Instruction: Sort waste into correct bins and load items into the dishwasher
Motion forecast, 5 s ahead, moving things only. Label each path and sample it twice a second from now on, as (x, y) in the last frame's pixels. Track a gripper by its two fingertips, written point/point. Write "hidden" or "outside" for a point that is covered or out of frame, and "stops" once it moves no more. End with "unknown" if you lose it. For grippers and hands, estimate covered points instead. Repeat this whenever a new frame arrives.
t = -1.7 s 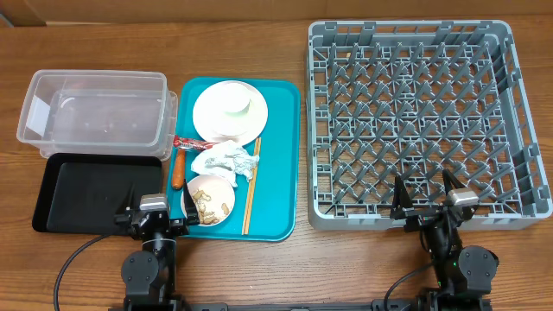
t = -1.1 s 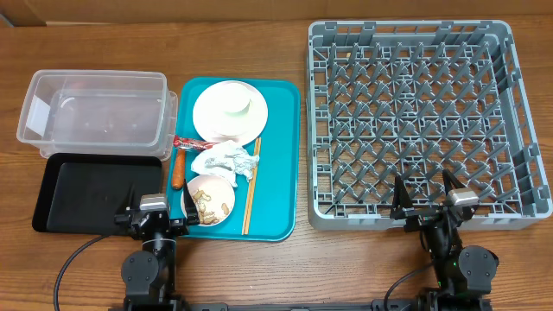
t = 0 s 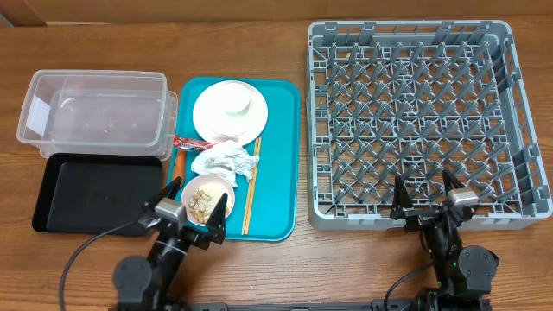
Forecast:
small crumpled white paper: (241, 162) (241, 162) (241, 162) (241, 162) (241, 162) (241, 162) (238, 150) (224, 128) (173, 103) (127, 114) (82, 126)
robot's left gripper: (181, 178)/(224, 193) (174, 168)/(219, 178) (212, 138)/(241, 138) (179, 166)/(209, 156) (192, 168)/(224, 159) (199, 167)/(225, 161) (210, 164)/(210, 164) (204, 131)/(204, 131) (130, 112)/(130, 112) (65, 111)/(65, 111) (54, 126)/(58, 121)

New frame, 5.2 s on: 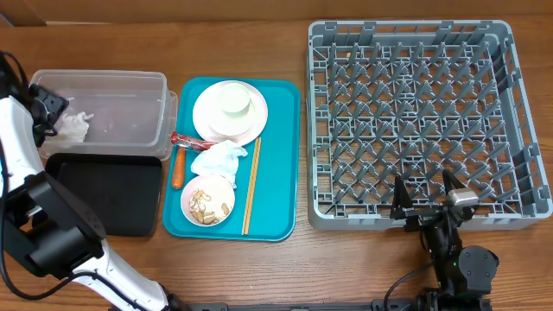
large white napkin: (219, 162) (219, 162) (219, 162) (219, 162) (219, 162) (219, 162) (219, 162) (221, 162) (225, 162) (226, 146) (187, 134)
robot's left gripper: (44, 131)/(60, 106) (65, 125)/(97, 88) (145, 157)/(188, 136) (180, 177)/(217, 167) (190, 179)/(222, 167) (198, 174)/(225, 161) (196, 175)/(226, 162) (197, 178)/(226, 164) (212, 170)/(212, 170) (220, 148)/(220, 148) (167, 123)/(167, 123)

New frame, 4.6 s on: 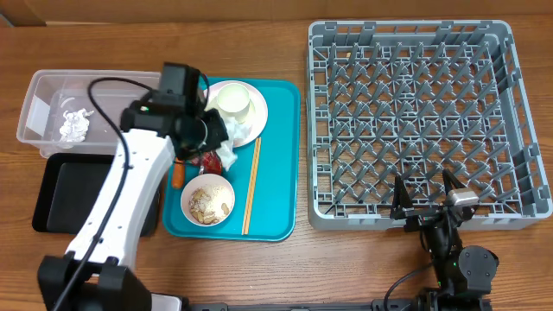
large white napkin: (226, 142) (178, 132) (130, 122) (110, 122) hidden hidden (102, 122) stops
robot's left gripper: (217, 140)/(217, 140) (152, 123)/(152, 123) (115, 117)/(115, 117) (92, 121)/(102, 108) (121, 136)/(136, 118) (154, 152)/(178, 135) (178, 152)/(209, 141) (201, 151)/(228, 149) (206, 159)/(227, 157) (210, 162)/(227, 160) (210, 159)/(218, 158)

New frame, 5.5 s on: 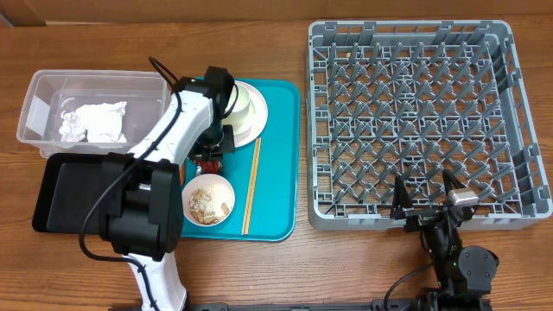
red snack wrapper: (202, 153) (175, 115) (140, 100) (139, 108) (137, 122) hidden hidden (134, 122) stops
robot's left gripper: (211, 159)/(211, 159) (194, 106)/(194, 106) (133, 94)/(133, 94) (143, 107)/(143, 107) (134, 112)/(143, 107) (144, 124)/(144, 124) (185, 143)/(185, 143) (214, 177)/(214, 177) (222, 185)/(235, 184) (227, 191)/(236, 190) (228, 194)/(240, 193)

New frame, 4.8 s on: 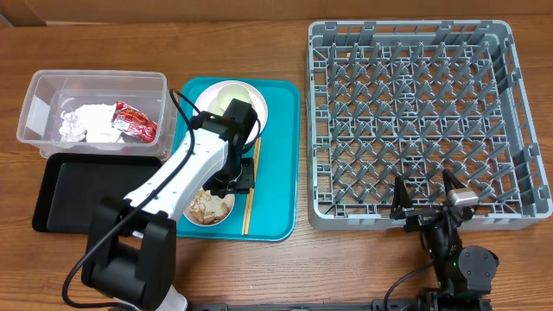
small pink bowl: (207, 200) (207, 200) (206, 200) (206, 191) (167, 181) (127, 176) (99, 179) (89, 177) (84, 173) (80, 165) (80, 161)
rice and peanut scraps: (208, 205) (208, 205) (207, 205) (206, 197) (168, 186) (129, 182) (101, 188) (97, 197) (100, 206) stops
robot's left gripper: (227, 193)/(240, 192) (231, 197)/(237, 197) (232, 200)/(232, 200) (232, 195)/(232, 195) (216, 173)/(217, 173) (136, 162)/(136, 161) (104, 164)/(104, 164) (103, 169)/(103, 169) (86, 173)/(86, 173) (86, 167)/(86, 167) (87, 166)/(87, 166)

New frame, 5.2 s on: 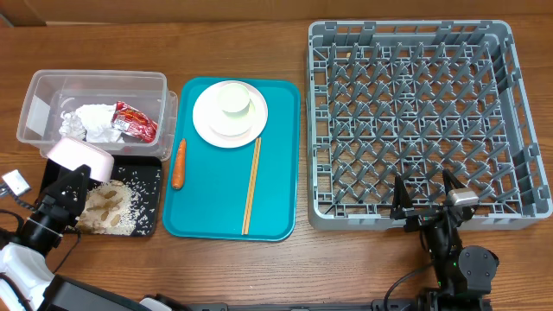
small pink bowl: (80, 161) (92, 175) (143, 172) (193, 175) (208, 177) (217, 179) stops
robot's left gripper: (87, 166)/(87, 166) (98, 174)/(98, 174) (160, 168)/(160, 168) (228, 180)/(228, 180) (238, 185)/(243, 185) (224, 163)/(248, 163) (182, 153)/(200, 151) (170, 158)/(182, 156) (164, 171)/(177, 168) (164, 166)/(179, 164) (166, 170)/(182, 168)

